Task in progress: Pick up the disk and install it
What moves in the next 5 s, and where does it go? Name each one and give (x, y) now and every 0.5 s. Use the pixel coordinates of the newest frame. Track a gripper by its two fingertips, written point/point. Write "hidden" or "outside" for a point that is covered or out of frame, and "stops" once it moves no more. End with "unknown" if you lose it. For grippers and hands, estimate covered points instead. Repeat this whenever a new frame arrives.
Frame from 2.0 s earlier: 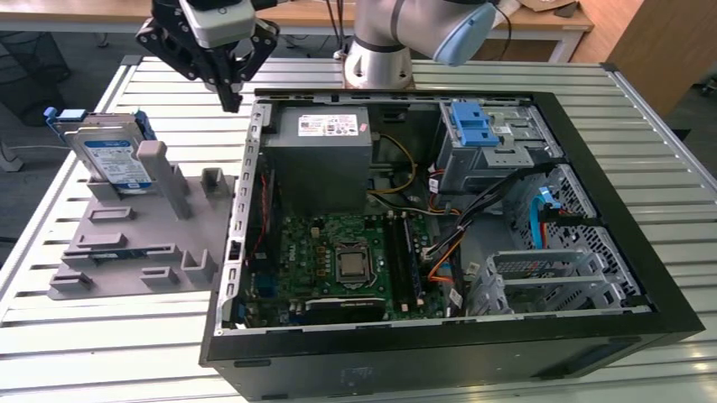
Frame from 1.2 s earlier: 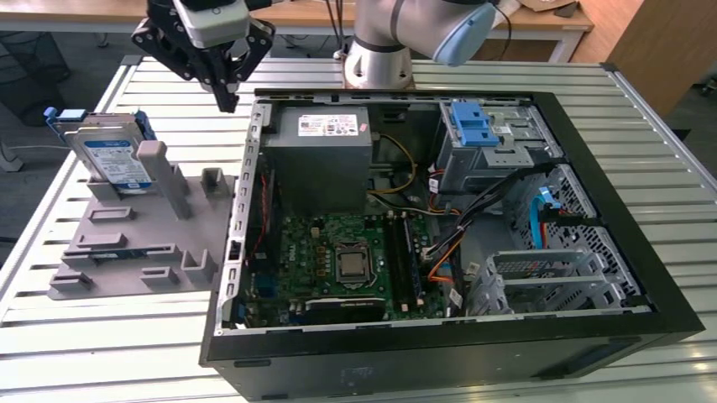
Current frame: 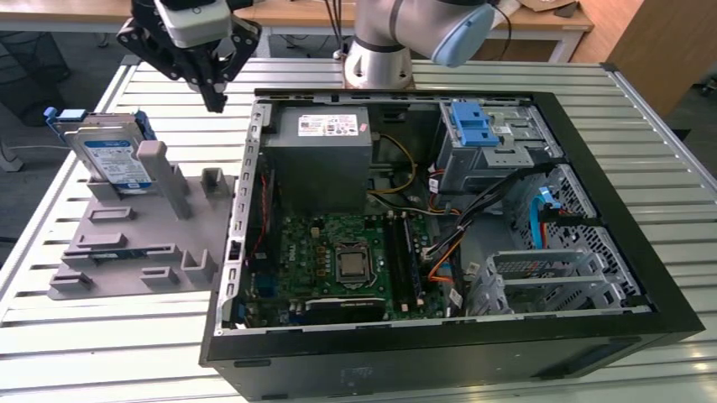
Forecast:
gripper: (220, 109)/(220, 109) (216, 107)/(215, 107) (213, 103)/(213, 103) (208, 102)/(208, 102) (207, 102)/(207, 102) (206, 102)/(206, 102) (204, 102)/(203, 102) (200, 102)/(200, 102) (197, 102)/(196, 102) (194, 102)/(193, 102) (191, 101)/(191, 101)

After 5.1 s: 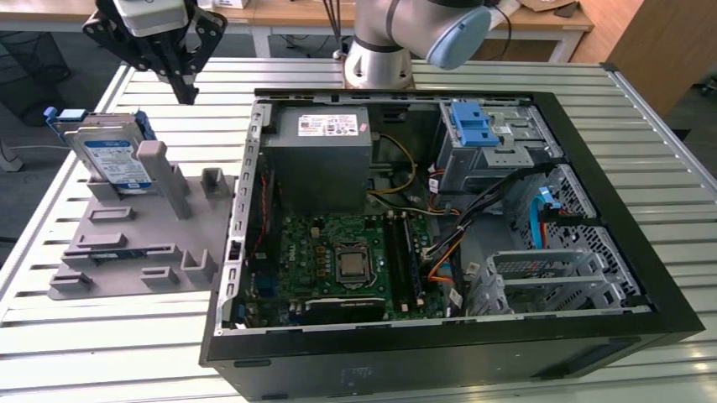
gripper: (191, 101)/(190, 101) (189, 100)/(188, 100) (188, 100)/(188, 100) (187, 100)/(187, 100) (186, 101)/(185, 101) (184, 101)/(184, 101) (183, 101)/(183, 101) (181, 101)/(180, 101) (178, 101)/(178, 101) stops

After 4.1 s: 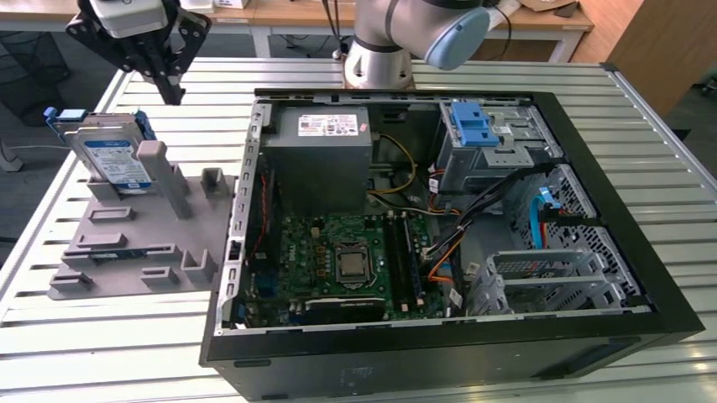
gripper: (178, 102)/(177, 102) (175, 102)/(175, 102) (173, 102)/(172, 102) (169, 102)/(168, 102) (168, 102)/(167, 102) (167, 102)/(167, 102) (167, 102)/(167, 102) (168, 98)/(167, 98) (162, 96)/(162, 95) (153, 96)/(153, 96) (148, 96)/(148, 96)

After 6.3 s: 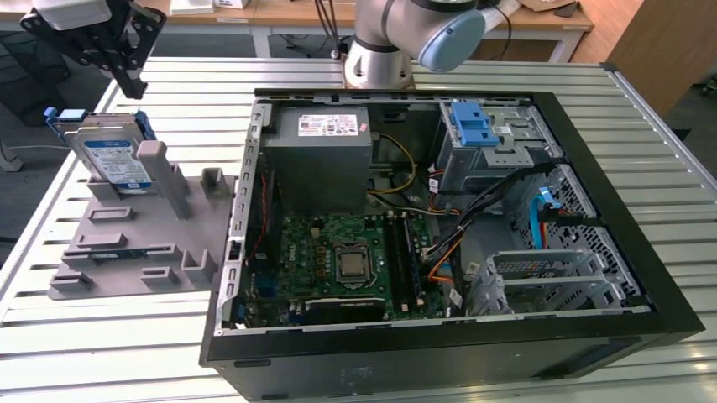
gripper: (140, 96)/(139, 96) (134, 96)/(133, 96) (126, 96)/(126, 96) (114, 94)/(114, 94) (108, 89)/(108, 89) (96, 88)/(96, 88) (88, 89)/(88, 88) (78, 90)/(77, 90) (66, 90)/(66, 90) (64, 90)/(63, 90) (58, 90)/(58, 90)

